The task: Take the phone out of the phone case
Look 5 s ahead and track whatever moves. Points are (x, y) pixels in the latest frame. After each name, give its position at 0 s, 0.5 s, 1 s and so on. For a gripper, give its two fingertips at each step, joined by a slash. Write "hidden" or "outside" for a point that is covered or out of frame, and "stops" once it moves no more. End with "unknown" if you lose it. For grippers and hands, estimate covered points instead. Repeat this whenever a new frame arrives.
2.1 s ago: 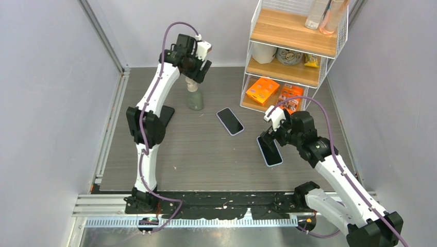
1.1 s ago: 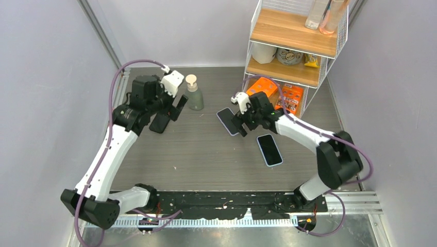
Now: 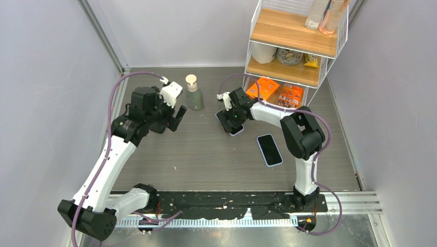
dark smartphone: (230, 121) (230, 121) (232, 126) (233, 131) (234, 135) (234, 136) (233, 137) (233, 137) (233, 136) (230, 133) (221, 130)
lavender phone case: (230, 121) (230, 121) (232, 126) (233, 131) (234, 135) (234, 136) (233, 137) (233, 137) (233, 136) (230, 133) (221, 130)
robot's left gripper: (163, 105)/(181, 118) (163, 106)/(182, 119) (164, 108)/(182, 121) (168, 110)/(185, 122) (174, 112)/(192, 121) (176, 113)/(193, 123) (176, 113)/(193, 123) (175, 113)/(192, 123) (175, 115)/(192, 125) (183, 118)/(199, 127) (204, 114)/(213, 119)
robot's right gripper: (226, 131)/(238, 121) (226, 130)/(237, 121) (227, 131)/(238, 122) (232, 140)/(242, 129) (232, 142)/(241, 131) (233, 145)/(241, 134) (230, 145)/(239, 132) (231, 144)/(238, 133) (231, 143)/(239, 131) (230, 138)/(237, 125) (221, 135)/(226, 118)

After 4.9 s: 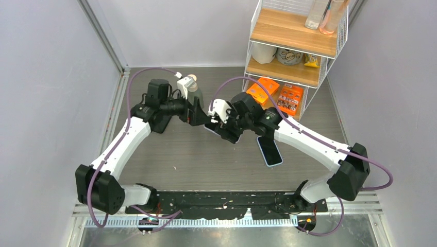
dark smartphone: (223, 131) (219, 127) (217, 125) (210, 117) (204, 120) (204, 123) (204, 126) (205, 133) (209, 137) (213, 137) (214, 137)
lavender phone case: (223, 131) (219, 127) (217, 125) (210, 117) (204, 120) (204, 123) (204, 126) (205, 133) (209, 137) (213, 137) (214, 137)
robot's left gripper: (200, 113)/(210, 120) (209, 119)/(215, 121) (215, 123)/(215, 123) (207, 117)/(207, 118) (195, 124)/(196, 125) (196, 122)/(197, 124) (197, 127)/(198, 129) (195, 118)/(199, 133) (198, 123)/(201, 143) (204, 130)/(205, 145) (207, 138)/(207, 141)
robot's right gripper: (224, 136)/(229, 120) (220, 132)/(226, 115) (221, 131)/(227, 114) (221, 130)/(229, 109) (222, 121)/(229, 103) (215, 132)/(216, 121) (216, 131)/(216, 129) (219, 135)/(219, 133) (222, 141)/(223, 138) (224, 140)/(224, 137) (225, 138)/(226, 136)

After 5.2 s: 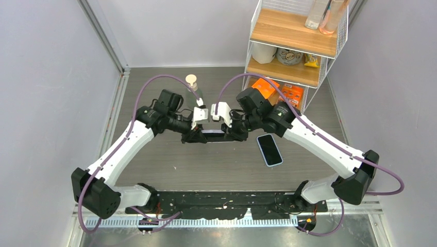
dark smartphone: (214, 136) (204, 133) (203, 133) (206, 134) (207, 138) (205, 141) (201, 143) (198, 144) (197, 145) (199, 144) (199, 139)
lavender phone case: (214, 136) (204, 133) (203, 133) (205, 133) (206, 136) (204, 139) (201, 141) (198, 143) (197, 144) (199, 144) (199, 139)
robot's left gripper: (207, 138)/(207, 141) (197, 138)/(197, 140) (198, 138)/(198, 141) (200, 139)/(200, 142) (201, 141)/(202, 143) (197, 144)/(198, 147) (195, 143)/(195, 146) (192, 143)/(192, 146) stops
robot's right gripper: (225, 139)/(226, 136) (223, 135)/(227, 116) (220, 127)/(221, 111) (213, 129)/(213, 119) (213, 129)/(213, 127) (212, 136)/(211, 134) (211, 139)/(210, 137) (210, 140)/(209, 137) (209, 139)/(208, 137) (215, 125)/(215, 124) (228, 126)/(231, 110)

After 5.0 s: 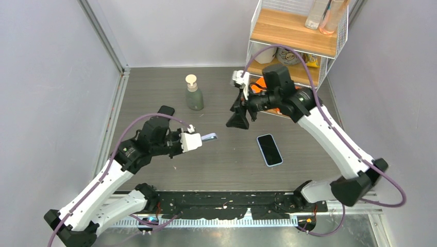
dark smartphone: (198, 140) (211, 134) (214, 133) (214, 137) (212, 147) (212, 152) (212, 156) (211, 160) (209, 157) (207, 150) (211, 144)
lavender phone case: (198, 140) (211, 134) (214, 132) (214, 136) (212, 145) (212, 151) (212, 155) (211, 157) (209, 154) (207, 148) (211, 142)
robot's left gripper: (190, 141)/(190, 144) (203, 140)/(204, 143) (207, 139)/(208, 142) (207, 143)/(208, 146) (206, 151)/(205, 155) (205, 155)/(205, 158) (205, 158)/(204, 161) (205, 160)/(204, 164) (202, 160)/(202, 163) (200, 152)/(200, 155) (204, 148)/(204, 151)
robot's right gripper: (226, 125)/(230, 111) (230, 135)/(233, 116) (229, 132)/(229, 127) (230, 137)/(229, 134) (230, 148)/(229, 145) (231, 154)/(229, 151) (232, 159)/(230, 156) (232, 157)/(231, 154) (231, 145)/(230, 141) (240, 144)/(238, 132) (235, 152)/(232, 143)

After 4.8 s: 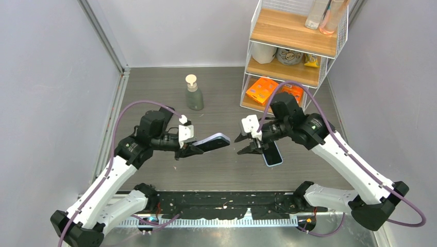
dark smartphone: (210, 144) (211, 144) (212, 143) (212, 144) (212, 145) (212, 145) (213, 145) (216, 147) (217, 146) (218, 145) (221, 144)
lavender phone case: (210, 143) (211, 142) (212, 141) (212, 142) (212, 143) (212, 143) (213, 143) (215, 146) (216, 145) (217, 144) (220, 143)
robot's left gripper: (203, 148)/(203, 151) (205, 148)/(205, 151) (205, 149)/(206, 152) (205, 150)/(205, 153) (207, 152)/(207, 155) (207, 150)/(208, 153) (206, 137)/(209, 152) (213, 122)/(219, 138) (218, 123)/(224, 134) (223, 124)/(228, 133) (228, 129)/(230, 132)
robot's right gripper: (238, 152)/(235, 142) (234, 152)/(231, 142) (232, 151)/(230, 142) (231, 150)/(229, 141) (229, 149)/(227, 140) (224, 149)/(222, 142) (223, 147)/(222, 145) (225, 146)/(225, 145) (225, 145)/(225, 144) (226, 144)/(226, 142) (228, 143)/(228, 141)

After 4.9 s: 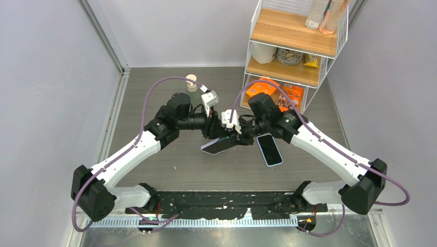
dark smartphone: (221, 144) (222, 144) (222, 145) (222, 147) (222, 147) (222, 147) (222, 147) (220, 149) (217, 151) stops
lavender phone case: (220, 143) (221, 143) (198, 143) (175, 143) (171, 141) (178, 130) stops
robot's left gripper: (227, 128)/(230, 132) (230, 131)/(230, 132) (198, 115)/(199, 115) (172, 124)/(173, 124) (169, 127)/(170, 126) (177, 114)/(178, 113) (174, 118)/(182, 113) (167, 103)/(181, 100) (185, 123)/(192, 139) (209, 141)/(210, 157) (216, 146)/(217, 152)

